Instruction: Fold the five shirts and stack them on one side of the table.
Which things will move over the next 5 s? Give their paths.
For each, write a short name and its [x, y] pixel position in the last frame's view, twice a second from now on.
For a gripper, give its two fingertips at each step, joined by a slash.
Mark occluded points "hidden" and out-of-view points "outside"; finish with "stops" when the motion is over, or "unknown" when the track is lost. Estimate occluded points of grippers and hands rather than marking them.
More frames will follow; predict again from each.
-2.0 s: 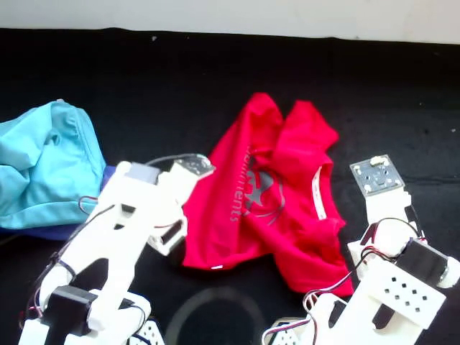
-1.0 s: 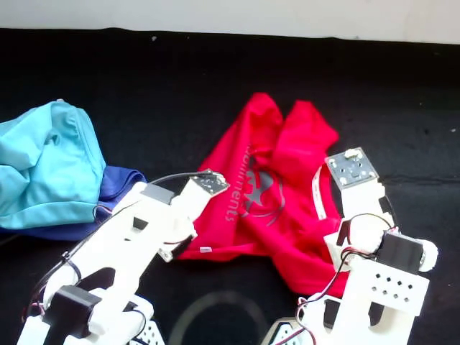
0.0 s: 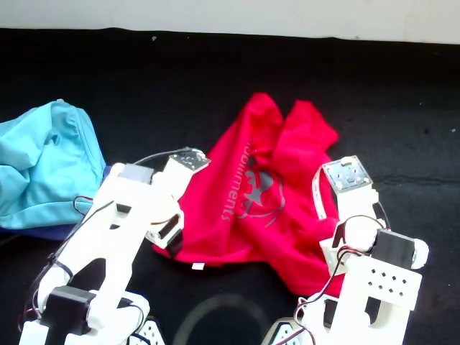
red T-shirt: [263, 200] [263, 200] [262, 198] [261, 196] [260, 196] [261, 183] [263, 177] [266, 180] [266, 180] [266, 180] [264, 175]
left gripper: [173, 256]/[160, 242] [165, 249]/[159, 245] [159, 230]/[154, 227] [157, 212]/[153, 209] [157, 206]/[152, 203] [161, 191]/[157, 188] [163, 189]/[159, 187] [162, 201]/[158, 198] [162, 201]/[158, 198] [162, 201]/[158, 198] [160, 196]/[156, 193]
right gripper: [332, 252]/[341, 251] [331, 253]/[340, 252] [329, 257]/[337, 255] [320, 265]/[326, 264] [313, 272]/[318, 271] [326, 232]/[331, 231] [343, 209]/[350, 208] [353, 216]/[363, 216] [343, 235]/[360, 235] [342, 235]/[354, 235] [348, 215]/[354, 215]

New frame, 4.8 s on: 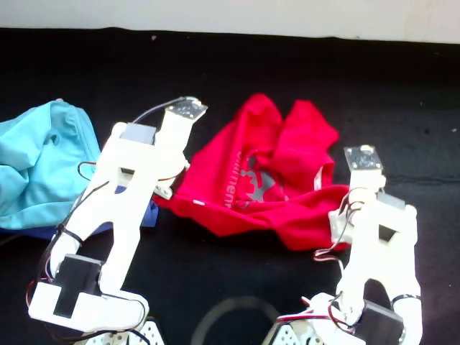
red T-shirt: [266, 180] [262, 169] [287, 142] [274, 168] [266, 184] [266, 186] [266, 188] [266, 188] [275, 183] [293, 164] [290, 150]
left gripper: [162, 201]/[158, 198] [157, 189]/[152, 186] [168, 132]/[164, 129] [165, 177]/[160, 174] [165, 210]/[159, 206] [170, 226]/[162, 218] [175, 241]/[164, 230] [171, 241]/[164, 235] [171, 206]/[167, 203] [164, 150]/[159, 147] [131, 127]/[125, 124]
right gripper: [344, 232]/[350, 232] [354, 190]/[360, 190] [414, 129]/[420, 129] [383, 170]/[389, 170] [362, 198]/[368, 198] [358, 207]/[363, 207] [353, 216]/[358, 216] [351, 219]/[356, 219] [363, 200]/[369, 200] [404, 147]/[410, 147] [450, 115]/[456, 116]

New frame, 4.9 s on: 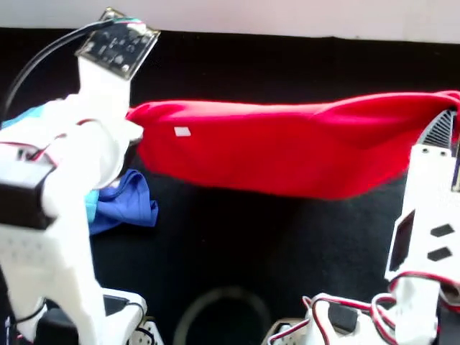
red T-shirt: [290, 146] [289, 165] [287, 184] [289, 193] [291, 174] [284, 166] [279, 177] [280, 183] [281, 184] [283, 189] [285, 197]
left gripper: [134, 125]/[128, 122] [121, 133]/[115, 131] [109, 142]/[103, 141] [119, 143]/[113, 141] [163, 118]/[157, 115] [176, 94]/[171, 91] [181, 118]/[177, 115] [182, 144]/[178, 141] [180, 147]/[176, 144] [170, 155]/[166, 152] [162, 190]/[158, 187]
right gripper: [448, 109]/[456, 109] [454, 137]/[458, 141] [459, 163]/[459, 170] [450, 146]/[452, 151] [425, 72]/[432, 72] [397, 74]/[403, 74] [354, 105]/[360, 105] [335, 133]/[341, 133] [343, 140]/[348, 140] [360, 137]/[366, 137] [369, 177]/[374, 177]

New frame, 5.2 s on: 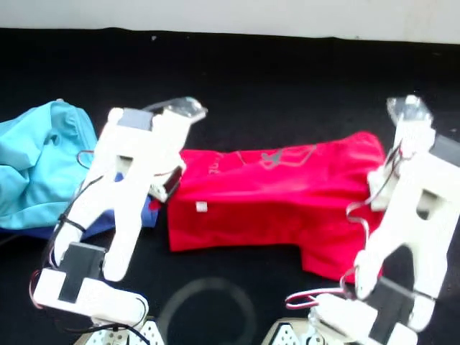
left gripper: [161, 203]/[157, 200] [170, 236]/[165, 234] [177, 242]/[172, 239] [178, 247]/[174, 244] [180, 246]/[174, 241] [188, 239]/[175, 224] [183, 194]/[171, 183] [190, 187]/[177, 179] [190, 187]/[180, 180] [180, 175]/[174, 170] [176, 156]/[172, 153]
right gripper: [374, 198]/[379, 198] [375, 225]/[381, 225] [380, 230]/[386, 230] [378, 233]/[384, 233] [377, 236]/[384, 236] [373, 238]/[387, 238] [370, 220]/[387, 220] [364, 207]/[382, 207] [357, 187]/[375, 187] [345, 169]/[359, 169] [344, 155]/[351, 155]

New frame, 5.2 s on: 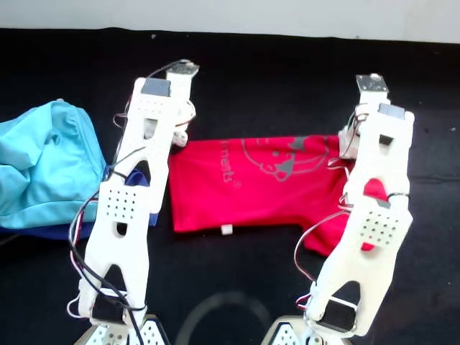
left gripper: [178, 149]/[173, 147] [169, 139]/[157, 135] [180, 156]/[165, 150] [180, 213]/[167, 204] [175, 210]/[168, 206] stops
right gripper: [346, 150]/[352, 150] [346, 127]/[361, 129] [368, 119]/[384, 121] [354, 175]/[370, 177] [333, 225]/[349, 224] [327, 227]/[341, 226] [325, 224]/[336, 222] [333, 210]/[342, 209] [331, 214]/[346, 213] [326, 220]/[338, 219] [322, 226]/[330, 224]

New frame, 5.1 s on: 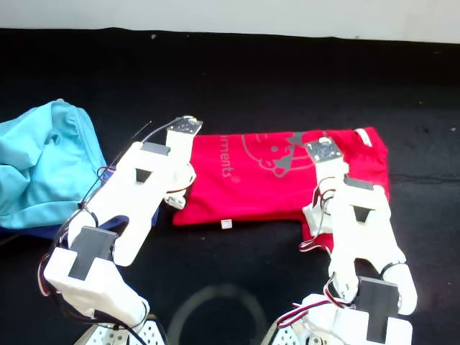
right gripper: [321, 227]/[328, 226] [332, 217]/[339, 215] [336, 218]/[346, 216] [335, 226]/[347, 223] [331, 233]/[345, 230] [328, 241]/[343, 237] [325, 240]/[339, 236] [338, 238]/[353, 235] [347, 252]/[361, 250] [354, 257]/[365, 255] [360, 258]/[369, 257]

